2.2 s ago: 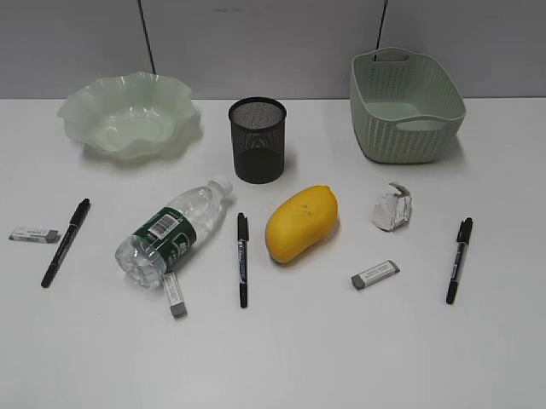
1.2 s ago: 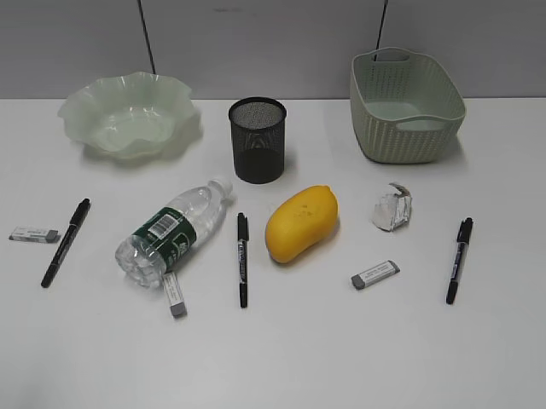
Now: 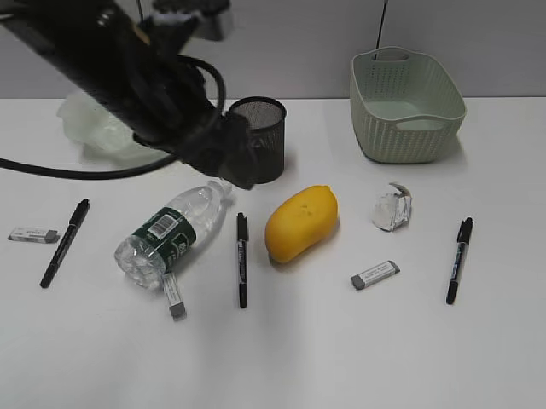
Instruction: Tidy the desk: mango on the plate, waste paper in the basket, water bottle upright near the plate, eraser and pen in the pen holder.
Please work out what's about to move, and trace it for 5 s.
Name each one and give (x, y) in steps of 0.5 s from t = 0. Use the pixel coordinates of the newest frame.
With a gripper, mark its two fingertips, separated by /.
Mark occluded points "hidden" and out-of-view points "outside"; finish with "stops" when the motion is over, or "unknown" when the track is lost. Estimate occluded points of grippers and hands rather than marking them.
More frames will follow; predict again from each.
yellow mango: (301, 223) (301, 223) (301, 223) (296, 218) (303, 179) (310, 139) (257, 119) (180, 106) (129, 100) (131, 107) (134, 114)
robot's left gripper: (202, 155)/(245, 173) (254, 200)/(294, 225) (259, 215)/(295, 241) (271, 207)/(307, 232) (274, 216)/(305, 237) (278, 187)/(310, 208) (207, 24)/(244, 35) (98, 66)/(133, 70) (115, 124)/(147, 126) (109, 105)/(145, 108) (69, 81)/(107, 83)

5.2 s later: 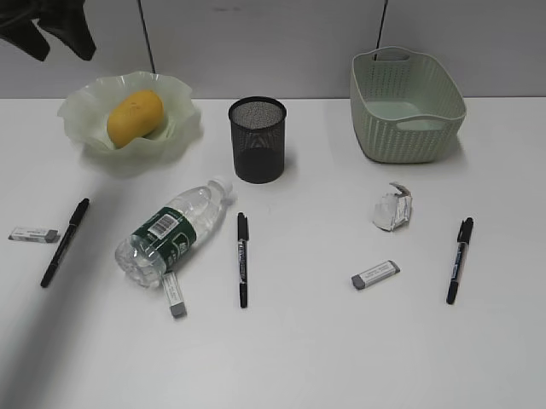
robot's left gripper: (45, 52)/(85, 53) outside/(5, 129) outside outside stops
robot's right gripper: outside outside outside outside outside outside (504, 186)/outside (394, 178)/(442, 186) (376, 186)/(421, 190) (370, 208)/(414, 210) (381, 208)/(394, 208)

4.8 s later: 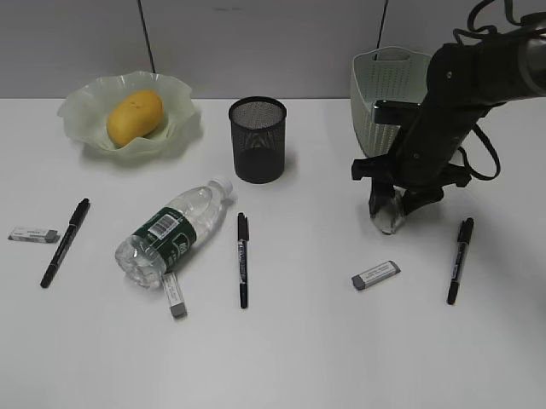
crumpled white paper: (388, 210) (386, 214) (390, 143) (407, 80) (418, 87) (414, 112) stops
robot's right gripper: (373, 208)/(403, 210) (383, 209)/(393, 209) (378, 162)/(388, 162) (415, 58)/(425, 56) (409, 76)/(423, 74) (400, 79)/(440, 73) (429, 67)/(474, 61) (481, 19)/(535, 16) outside outside outside

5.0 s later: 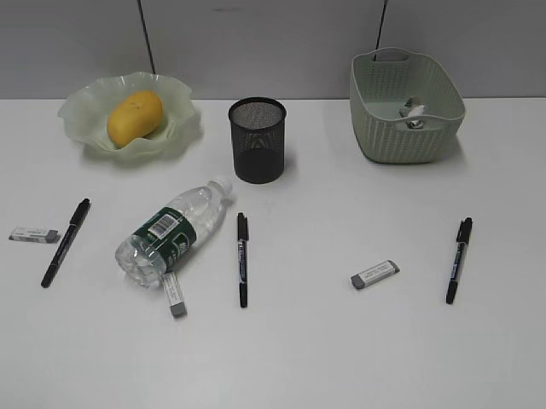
clear water bottle with green label: (173, 232) (173, 232) (172, 232) (171, 232) (169, 232) (165, 231) (162, 229) (104, 170) (42, 107) (18, 98) (15, 118)
robot's left gripper: outside outside (0, 157)/(46, 175) (131, 162)/(169, 182) (166, 177)/(203, 195) (165, 208)/(200, 226) (165, 214)/(194, 229) (151, 143)/(184, 157) (33, 74)/(76, 78) outside/(25, 81) outside/(18, 89)

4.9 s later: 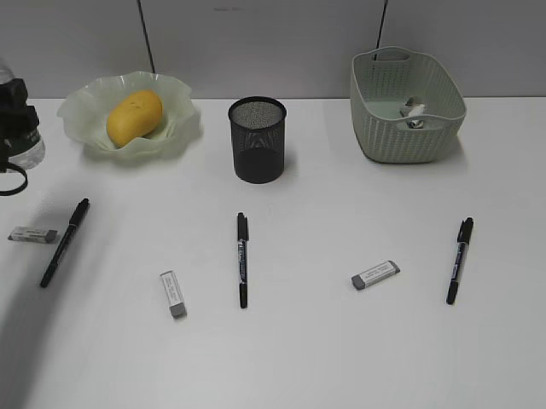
clear water bottle with green label: (12, 112) (30, 135) (41, 141) stops
robot's left gripper: outside/(19, 86) (11, 146)/(51, 141) (24, 137)/(63, 132) (18, 140)/(66, 135) (4, 169)/(56, 167) outside/(38, 168) outside outside stops
robot's right gripper: outside outside outside outside outside outside outside outside outside outside (540, 229)/outside

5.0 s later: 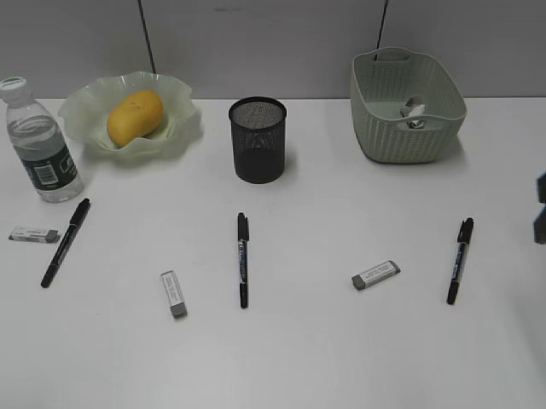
black marker pen: (460, 260) (460, 260) (460, 260) (460, 260) (461, 261) (468, 266) (429, 225) (340, 134) (257, 55) (255, 109) (253, 123)
robot's right gripper: outside (461, 213)/(507, 219) (461, 221)/(504, 228) (456, 230)/(494, 237) (456, 230)/(483, 235) (464, 234)/(476, 236) (436, 196)/(447, 198) (310, 29)/(321, 30) (250, 4)/(260, 4) (245, 66)/(260, 64) (247, 72)/(278, 65)

